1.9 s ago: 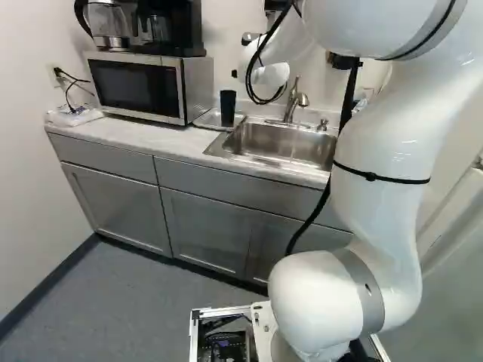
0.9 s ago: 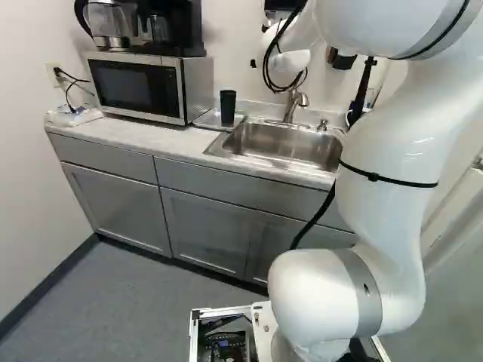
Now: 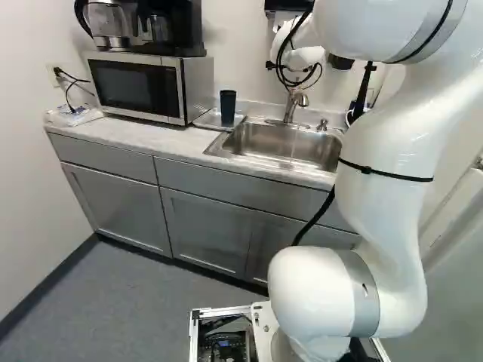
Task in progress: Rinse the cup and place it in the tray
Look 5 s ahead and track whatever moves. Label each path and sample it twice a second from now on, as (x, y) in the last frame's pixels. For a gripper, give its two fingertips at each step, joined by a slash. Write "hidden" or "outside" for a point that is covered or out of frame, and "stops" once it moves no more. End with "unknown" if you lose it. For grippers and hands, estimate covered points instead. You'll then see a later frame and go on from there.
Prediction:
black gripper with orange fingertips: (268, 66)/(301, 70) (264, 71)/(297, 75) (263, 74)/(297, 78) (265, 75)/(298, 78) (265, 75)/(299, 79) (266, 75)/(301, 80) (270, 76)/(305, 81) (279, 78)/(315, 83) (288, 82)/(326, 87) (292, 92)/(331, 98) (293, 107)/(332, 113)

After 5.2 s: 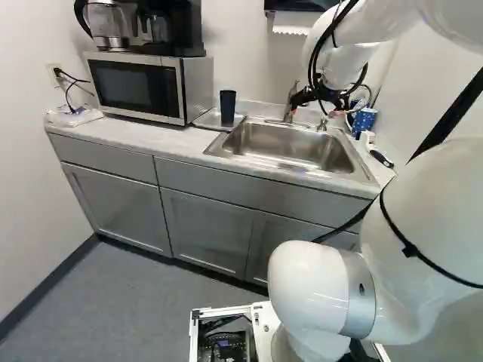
metal faucet lever: (294, 87) (294, 87) (294, 87) (296, 87) (300, 87) (300, 86) (289, 84) (269, 81) (263, 80) stops
black gripper with orange fingertips: (293, 114)/(332, 119) (291, 124)/(330, 130) stops

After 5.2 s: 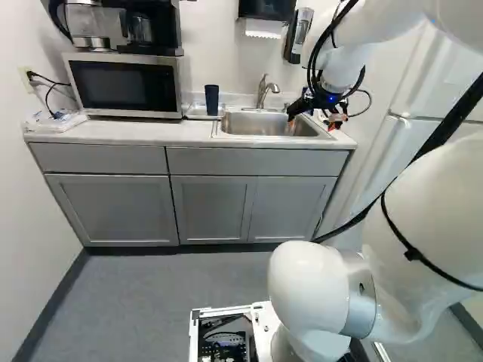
black gripper with orange fingertips: (291, 125)/(329, 130) (289, 126)/(328, 131) (285, 128)/(324, 133) (280, 131)/(320, 136) (273, 138)/(312, 143) (263, 145)/(303, 149) (254, 155)/(296, 158) (249, 162)/(291, 166) (246, 167)/(288, 172) stops

